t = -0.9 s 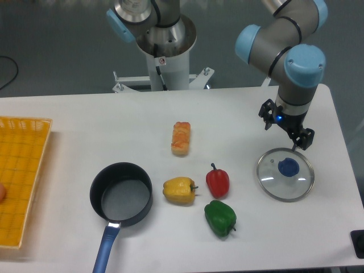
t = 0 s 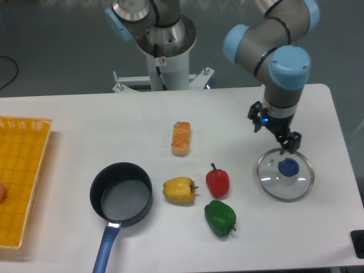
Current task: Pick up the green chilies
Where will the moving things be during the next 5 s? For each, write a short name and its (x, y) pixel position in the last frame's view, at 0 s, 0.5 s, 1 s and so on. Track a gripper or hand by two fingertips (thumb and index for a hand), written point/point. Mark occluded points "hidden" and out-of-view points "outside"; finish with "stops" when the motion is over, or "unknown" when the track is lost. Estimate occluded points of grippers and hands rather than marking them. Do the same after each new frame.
gripper: (283, 151)/(260, 131) (249, 166)/(226, 144) (236, 191)/(212, 170) (240, 190)/(212, 175) (238, 192)/(205, 188) (233, 194)/(203, 200) (234, 200)/(206, 211) (232, 204)/(205, 217) (233, 208)/(206, 221) (233, 210)/(207, 223) (226, 217)/(209, 224)

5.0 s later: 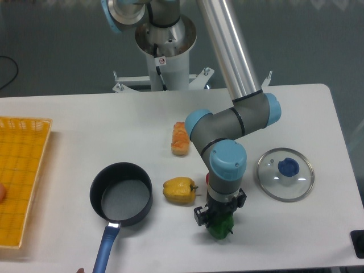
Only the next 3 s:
green bell pepper: (220, 222) (217, 220) (214, 210) (220, 197) (231, 185) (243, 173) (250, 165)
dark saucepan with blue handle: (120, 202) (121, 202) (122, 190) (127, 171) (143, 205) (182, 233) (218, 244)
human hand: outside (97, 264)/(114, 266) (102, 250)/(117, 253) (104, 228)/(119, 233) outside outside outside
gripper: (226, 217)/(209, 224) (223, 215)/(206, 222) (221, 206)/(202, 211) (228, 194)/(210, 196) (238, 185)/(219, 186) (255, 172)/(236, 169) (265, 161)/(246, 155)

